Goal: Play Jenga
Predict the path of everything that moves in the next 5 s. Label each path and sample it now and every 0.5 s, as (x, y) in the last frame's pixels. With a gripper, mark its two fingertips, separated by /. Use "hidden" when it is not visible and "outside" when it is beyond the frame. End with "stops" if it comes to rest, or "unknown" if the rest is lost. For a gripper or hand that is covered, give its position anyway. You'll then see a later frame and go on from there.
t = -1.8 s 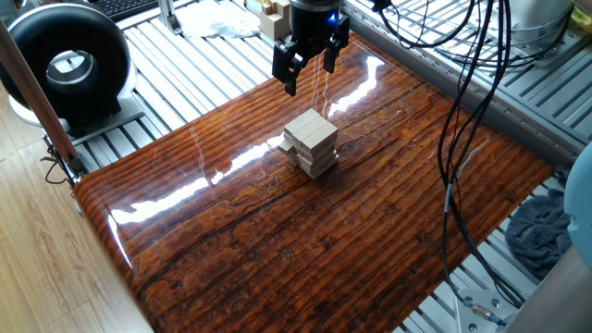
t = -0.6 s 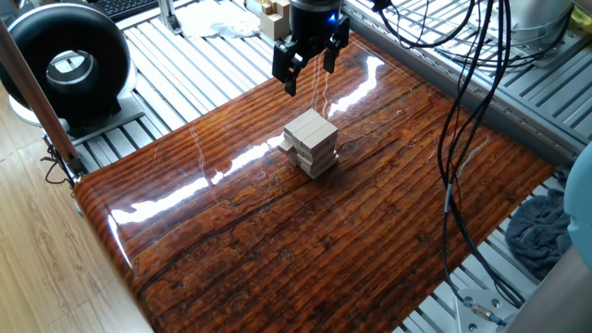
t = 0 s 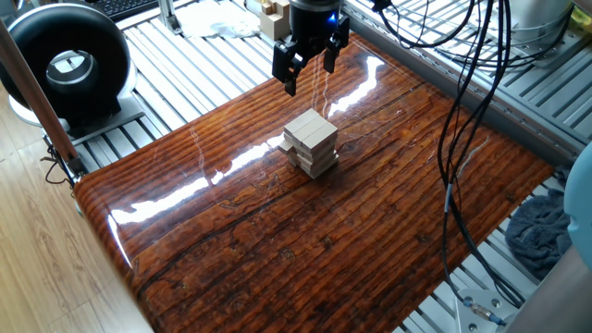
gripper: (291, 91)/(326, 72) (291, 91)/(326, 72) (304, 94)/(305, 93) (301, 98)/(302, 98) (281, 99)/(281, 99) (264, 105)/(265, 104) (261, 110)/(259, 104) (269, 125)/(261, 112) (284, 129)/(275, 118) (289, 128)/(279, 117) (293, 129)/(283, 117)

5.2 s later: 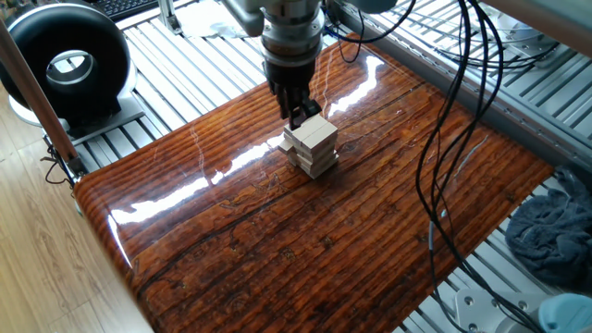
gripper: (295, 128)/(286, 116) (298, 126)/(289, 114) (291, 124)/(280, 112) (288, 124)/(272, 111) (289, 126)/(273, 113) (288, 130)/(273, 118) (286, 133)/(271, 120) (284, 137)/(270, 125) (284, 145)/(271, 132) stops

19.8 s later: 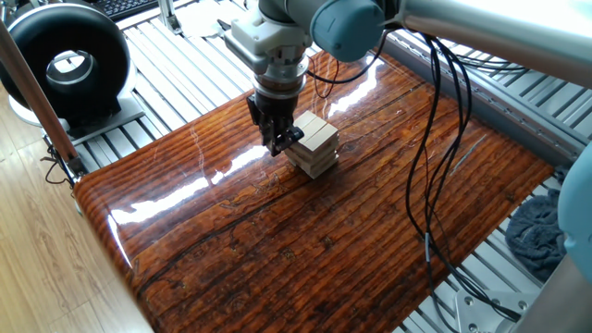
wooden Jenga block: (281, 142) (279, 142) (278, 142) (278, 141) (278, 141) (278, 140) (277, 140) (276, 139) (275, 138) (273, 137) (271, 133)
gripper: (271, 150)/(270, 149) (269, 150)/(268, 149) (268, 150)/(267, 149) (269, 149)/(268, 148) (268, 148)/(267, 148) (267, 148)/(267, 147) (267, 147)/(266, 147) (266, 147)/(265, 147) (264, 147)/(264, 147) (263, 146)/(262, 146) (261, 143)/(260, 143)

